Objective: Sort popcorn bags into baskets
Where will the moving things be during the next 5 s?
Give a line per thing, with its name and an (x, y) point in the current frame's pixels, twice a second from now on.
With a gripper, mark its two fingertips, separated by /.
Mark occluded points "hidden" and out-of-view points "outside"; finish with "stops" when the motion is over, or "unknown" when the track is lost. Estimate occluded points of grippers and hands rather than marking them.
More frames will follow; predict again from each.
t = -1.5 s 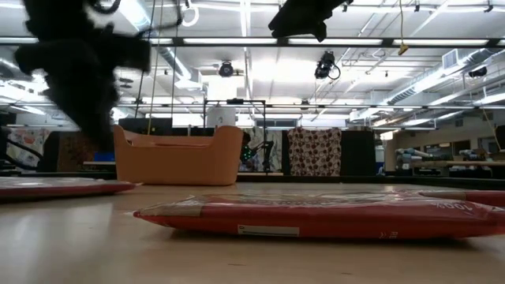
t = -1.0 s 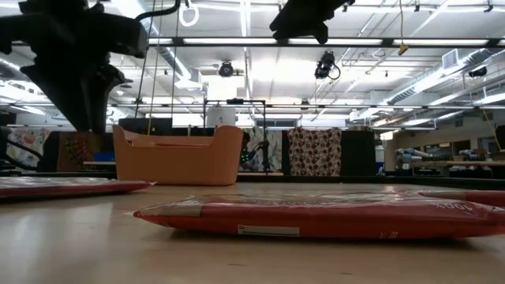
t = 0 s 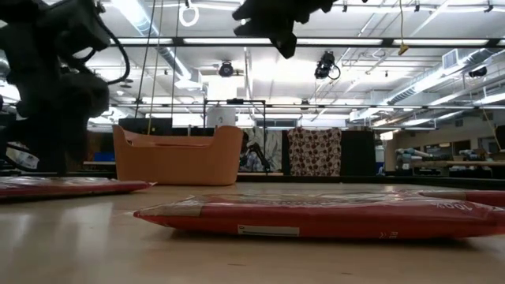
red popcorn bag: (63, 187) (80, 179) (98, 172) (115, 164) (142, 134) (168, 104) (185, 102) (185, 121) (189, 131) (182, 143) (180, 145)
robot's left gripper: (65, 171)/(83, 160) (73, 192)/(89, 182) (84, 189)/(85, 189) (128, 142)/(128, 142) (167, 102)/(167, 102) (174, 74)/(174, 74) (191, 84)/(191, 84) (194, 101)/(194, 102) (201, 117)/(201, 117) (198, 119)/(197, 119) (196, 100)/(195, 92)
robot's right gripper: (236, 22)/(237, 36) (237, 19)/(239, 33) (238, 21)/(239, 35) (240, 52)/(243, 64) (248, 73)/(255, 90) (261, 52)/(267, 64) (260, 45)/(266, 59) (260, 41)/(266, 56) (260, 40)/(267, 55) (260, 37)/(267, 53) (285, 49)/(289, 67)

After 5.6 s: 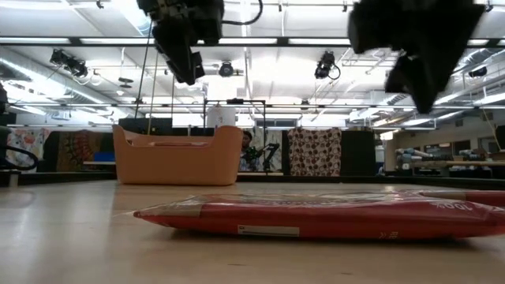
red popcorn bag: (478, 198) (471, 198) (436, 196) (291, 187) (271, 186) (271, 186) (271, 186) (271, 186) (271, 186) (270, 184) (264, 164)
red popcorn bag: (325, 216) (325, 216) (307, 218) (214, 227) (202, 228) stops
robot's left gripper: (190, 84)/(187, 74) (175, 80)/(171, 70) (166, 52)/(163, 38) (160, 36)/(156, 18) (171, 67)/(169, 57) (184, 132)/(181, 126) (219, 101)/(211, 98) (231, 156)/(222, 162) (233, 172)/(225, 179) (229, 181)/(221, 187) (221, 183)/(221, 183)
robot's right gripper: (438, 92)/(425, 113) outside/(496, 172) (401, 188)/(392, 199) (249, 140)/(257, 146) (276, 132)/(281, 137) (340, 134)/(341, 136) (418, 134)/(417, 133) (392, 85)/(397, 92) (383, 71)/(389, 81) (373, 66)/(380, 77) (370, 63)/(376, 75)

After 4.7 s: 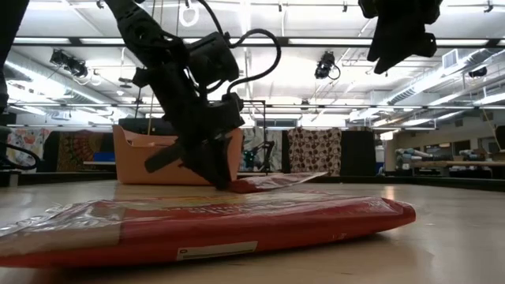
red popcorn bag: (270, 182) (260, 152) (226, 133) (195, 123) (184, 136) stops
red popcorn bag: (202, 228) (202, 228) (202, 228) (202, 228) (202, 228) (202, 228) (202, 228) (204, 225) (203, 212) (183, 188) (185, 188)
robot's left gripper: (226, 189)/(220, 193) (221, 152)/(221, 152) (210, 54)/(210, 54) (175, 118)/(175, 118) (178, 126)/(180, 127) (193, 82)/(193, 73) (190, 64)/(188, 50) (203, 127)/(209, 104) (186, 207)/(190, 199) (184, 167)/(185, 168) (172, 167)/(163, 172)
robot's right gripper: (370, 64)/(377, 75) (370, 64)/(376, 75) (354, 69)/(361, 75) (334, 54)/(341, 63) (327, 44)/(334, 56) (328, 46)/(334, 58) (326, 57)/(330, 63) (328, 60)/(329, 64) (335, 65)/(335, 68) (338, 62)/(337, 68) (335, 57)/(335, 64)

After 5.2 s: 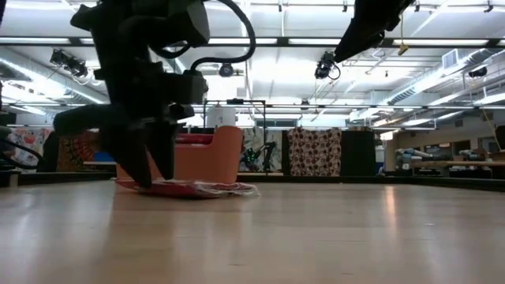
red popcorn bag: (185, 189) (185, 189) (188, 186) (169, 158) (180, 82) (183, 114) (182, 129) stops
robot's left gripper: (169, 178)/(150, 188) (166, 179)/(147, 191) (158, 198)/(149, 204) (150, 160)/(149, 161) (175, 81)/(175, 81) (180, 107)/(180, 107) (185, 125)/(184, 128) (201, 99)/(204, 97) (184, 68)/(187, 63) (177, 71)/(181, 63) (157, 70)/(161, 61)
robot's right gripper: (336, 57)/(335, 63) (336, 56)/(335, 62) (338, 53)/(337, 60) (336, 55)/(336, 60) (331, 52)/(332, 58) (327, 42)/(329, 51) (324, 41)/(328, 51) (331, 48)/(333, 56) (346, 59)/(348, 64) (365, 65)/(367, 75) (381, 45)/(382, 59)

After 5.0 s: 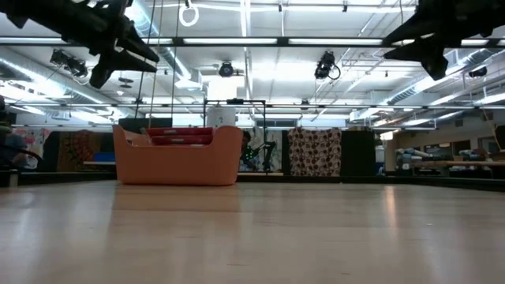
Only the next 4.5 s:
robot's left gripper: (157, 70)/(161, 61) (155, 70)/(157, 60) (153, 87)/(154, 76) (145, 105)/(148, 94) (139, 122)/(139, 120) stops
robot's right gripper: (381, 45)/(382, 59) (393, 60)/(393, 76) (396, 77)/(396, 94) (393, 79)/(393, 96) (397, 88)/(391, 87) stops

